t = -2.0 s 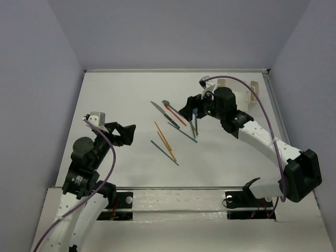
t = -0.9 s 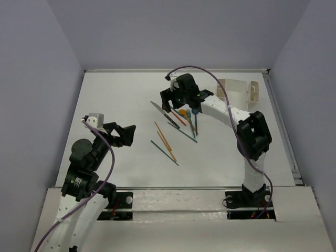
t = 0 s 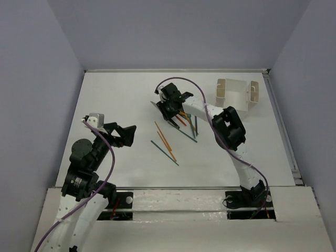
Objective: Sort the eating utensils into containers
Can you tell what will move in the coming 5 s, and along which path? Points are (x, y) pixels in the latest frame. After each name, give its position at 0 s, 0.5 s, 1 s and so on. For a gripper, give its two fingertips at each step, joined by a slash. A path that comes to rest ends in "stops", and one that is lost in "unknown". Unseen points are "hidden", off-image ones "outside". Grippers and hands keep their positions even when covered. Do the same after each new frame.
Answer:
steel knife with black handle: (165, 115) (165, 114) (164, 112) (192, 60) (227, 59) (221, 66) (220, 71) stops
right gripper: (165, 119)/(169, 115) (166, 116)/(169, 114) (165, 115)/(168, 113) (192, 67)/(195, 66) (225, 65)/(228, 64) (219, 72)/(222, 71) (218, 76)/(222, 75) (219, 69)/(226, 65) (183, 105)/(190, 109) (179, 113)/(186, 114) (177, 116)/(183, 115)

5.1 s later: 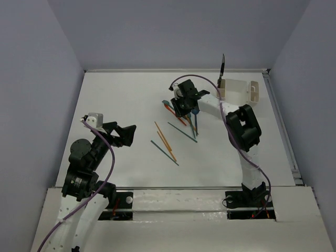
orange plastic knife: (175, 115) (174, 115) (171, 115) (171, 114) (184, 92) (215, 65) (226, 63) (224, 69) (223, 78) stops
right gripper: (176, 116)/(182, 115) (175, 117)/(179, 115) (171, 117)/(175, 115) (171, 116)/(174, 114) (184, 96)/(187, 95) (213, 70)/(216, 69) (223, 68)/(226, 68) (221, 71)/(225, 69) (218, 75)/(225, 70) (203, 84)/(210, 80) (176, 107)/(182, 108)

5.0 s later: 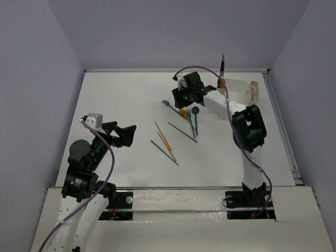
teal plastic fork: (174, 110) (174, 110) (174, 110) (173, 109) (175, 102) (193, 85) (226, 75) (224, 79) (221, 85) (218, 88) hidden
right gripper: (176, 107)/(182, 108) (169, 108)/(174, 108) (169, 107)/(173, 106) (170, 106)/(172, 105) (172, 97)/(175, 96) (191, 80)/(194, 79) (225, 71)/(228, 70) (223, 75)/(226, 74) (221, 80)/(225, 78) (214, 83)/(221, 76) (194, 98)/(199, 93)

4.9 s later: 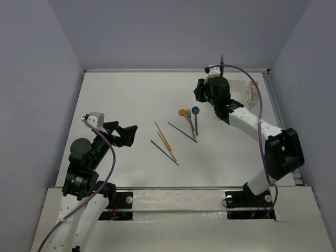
teal plastic fork: (192, 124) (192, 124) (192, 124) (192, 124) (192, 123) (194, 98) (227, 75) (222, 79) (219, 87) stops
right gripper: (195, 92)/(200, 87) (192, 118)/(196, 119) (190, 120)/(195, 120) (190, 120)/(193, 119) (190, 118)/(193, 118) (191, 92)/(194, 91) (227, 70)/(230, 70) (222, 75)/(225, 75) (217, 84)/(222, 80) (207, 79)/(214, 72) (188, 111)/(194, 108)

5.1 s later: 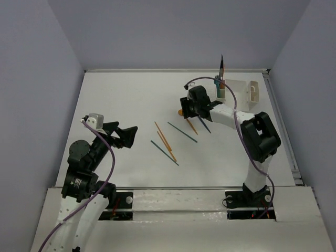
orange plastic spoon: (188, 121) (188, 121) (186, 120) (208, 106) (266, 71) (268, 76) (264, 73) (255, 73) hidden hidden (255, 79)
right gripper: (184, 117)/(190, 115) (183, 122)/(190, 119) (183, 118)/(187, 116) (205, 104)/(208, 104) (262, 75)/(265, 76) (264, 78)/(267, 79) (260, 75)/(264, 75) (250, 73)/(255, 70) (242, 74)/(250, 59) (219, 83)/(227, 74) (197, 111)/(203, 111)

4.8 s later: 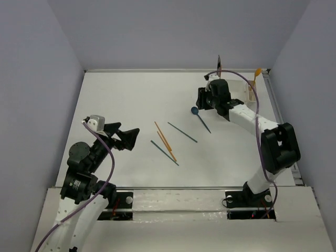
dark blue plastic spoon: (201, 120) (201, 120) (200, 120) (197, 111) (249, 76) (259, 70) (256, 72) hidden hidden (250, 79) (250, 79)
right gripper: (197, 107)/(204, 109) (196, 116)/(202, 115) (196, 118)/(200, 116) (195, 109)/(198, 108) (246, 75)/(250, 76) (255, 67)/(259, 68) (250, 70)/(255, 68) (240, 78)/(247, 62) (218, 83)/(227, 68) (188, 126)/(197, 124) (181, 133)/(186, 130)

